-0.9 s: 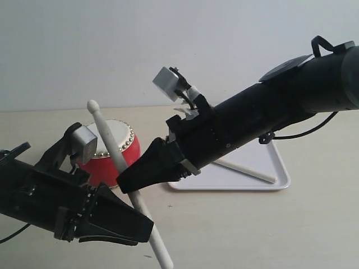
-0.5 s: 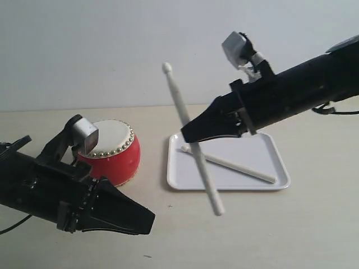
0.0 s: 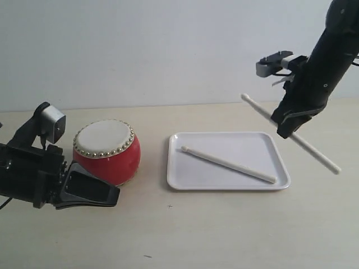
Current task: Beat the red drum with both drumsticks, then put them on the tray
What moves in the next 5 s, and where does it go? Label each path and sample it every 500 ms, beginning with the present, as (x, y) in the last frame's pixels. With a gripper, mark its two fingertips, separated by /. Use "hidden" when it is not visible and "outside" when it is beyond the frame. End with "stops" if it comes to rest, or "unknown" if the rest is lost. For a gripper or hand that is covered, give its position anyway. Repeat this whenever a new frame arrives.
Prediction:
white wooden drumstick: (291, 134) (265, 133) (239, 144) (236, 152) (233, 159) stops
robot's left gripper: (122, 201)/(122, 201) (123, 195)/(123, 195) (123, 194)/(123, 193) (124, 192)/(124, 192) (124, 192)/(124, 192) (124, 190)/(124, 189) (86, 164)/(86, 164) outside outside outside outside
robot's right gripper: (280, 136)/(285, 133) (261, 138)/(264, 133) (235, 149)/(237, 145) (230, 150)/(233, 145) (229, 155)/(234, 146) (260, 105)/(260, 105) outside outside outside outside outside

